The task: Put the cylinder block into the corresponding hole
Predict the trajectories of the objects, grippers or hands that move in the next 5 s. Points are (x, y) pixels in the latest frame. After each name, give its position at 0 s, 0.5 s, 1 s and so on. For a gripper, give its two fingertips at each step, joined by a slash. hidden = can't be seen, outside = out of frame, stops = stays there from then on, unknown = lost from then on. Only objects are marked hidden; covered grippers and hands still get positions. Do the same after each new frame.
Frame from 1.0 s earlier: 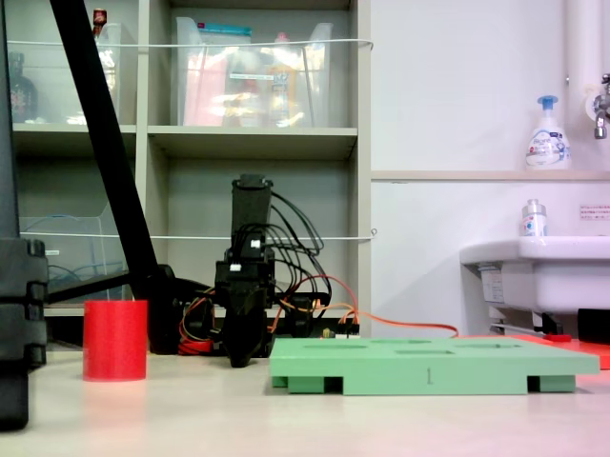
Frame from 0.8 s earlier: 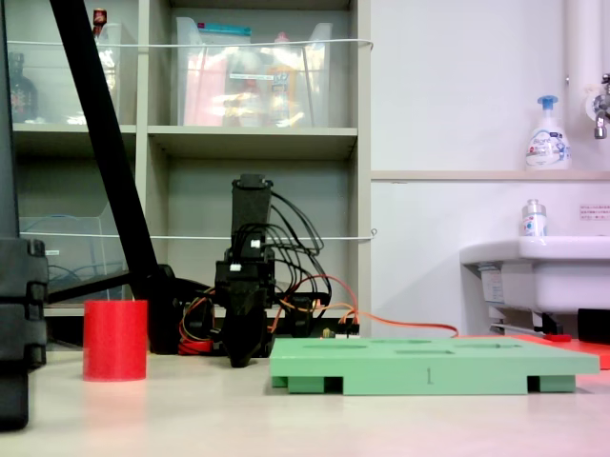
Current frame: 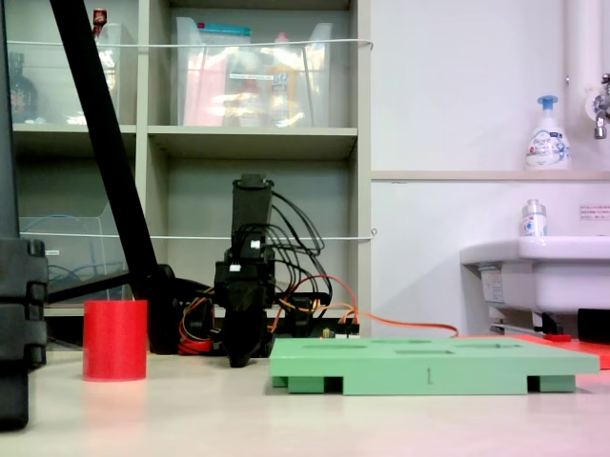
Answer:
red cylinder block: (115, 340) (115, 340) (115, 340) (115, 340) (116, 341) (122, 342) (164, 323) (265, 277) (322, 278) (328, 308) (334, 324)
black robot gripper: (239, 365)/(237, 367) (181, 304)/(173, 296) (179, 316)/(146, 302) (162, 328)/(118, 320) (146, 335)/(97, 331) (148, 336)/(98, 333) (192, 317)/(137, 314) (300, 271)/(234, 269) (358, 271)/(288, 271) (364, 303)/(294, 303) (371, 318)/(298, 316)

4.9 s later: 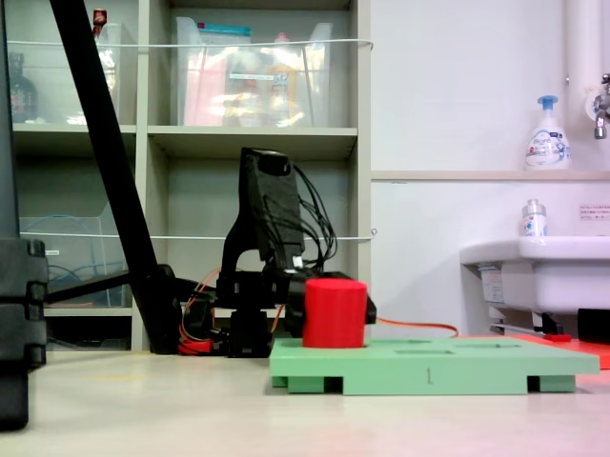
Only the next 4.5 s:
red cylinder block: (335, 320) (333, 339) stops
black robot gripper: (371, 314)/(300, 313) (371, 332)/(289, 328) (293, 276)/(238, 257) (246, 321)/(227, 312) (238, 365)/(237, 366) stops

